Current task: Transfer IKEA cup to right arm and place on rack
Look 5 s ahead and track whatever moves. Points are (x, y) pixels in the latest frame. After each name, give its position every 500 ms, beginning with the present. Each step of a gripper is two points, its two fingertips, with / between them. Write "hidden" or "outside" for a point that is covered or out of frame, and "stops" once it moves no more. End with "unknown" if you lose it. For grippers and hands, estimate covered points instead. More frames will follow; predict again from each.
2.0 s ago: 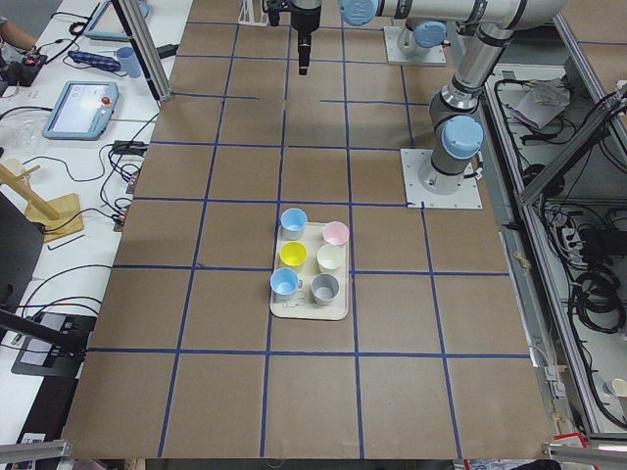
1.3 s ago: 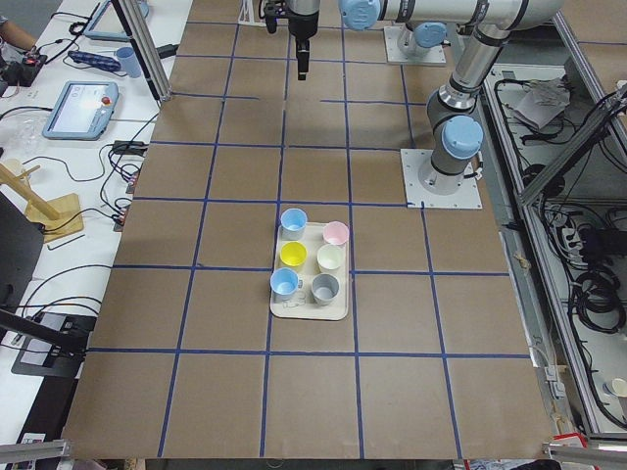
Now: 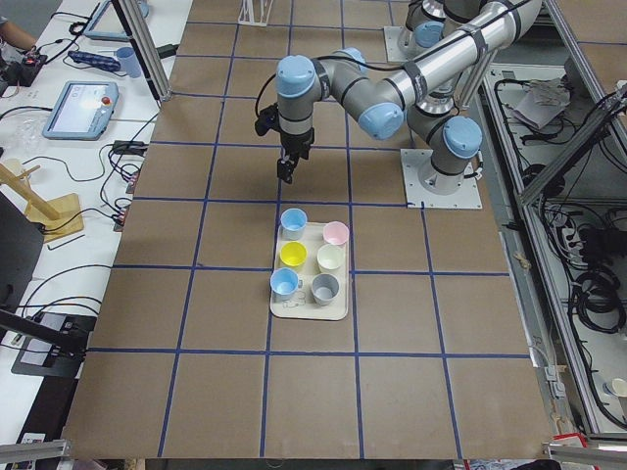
light blue cup: (293, 223) (293, 223) (293, 223) (293, 223) (293, 223) (293, 223) (295, 205) (296, 187) (298, 171) hidden hidden
robot's left gripper: (289, 180)/(304, 158) (290, 213)/(306, 191) (286, 227)/(302, 205) (285, 234)/(300, 212) (286, 239)/(299, 219) (288, 239)/(297, 225) (292, 233)/(292, 233) (290, 220)/(290, 220) (296, 172)/(296, 171) (302, 117)/(302, 116) (301, 75)/(301, 74)

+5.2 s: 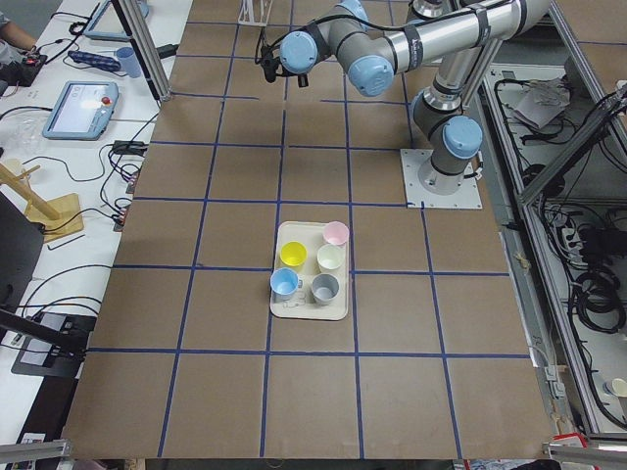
robot's left gripper: (302, 66)/(301, 65) (302, 42)/(302, 41) (301, 22)/(301, 22) (306, 10)/(306, 9) (310, 4)/(310, 3) outside outside stops

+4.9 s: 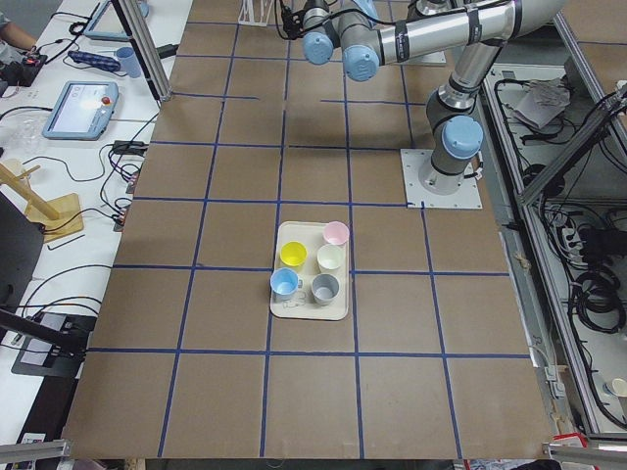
robot's left gripper: outside outside (313, 5)/outside (303, 37)/(294, 5) (303, 64)/(299, 38) (299, 75)/(298, 55) (293, 76)/(293, 57) stops
robot's right gripper: outside outside outside outside outside outside/(291, 3) outside outside outside outside outside

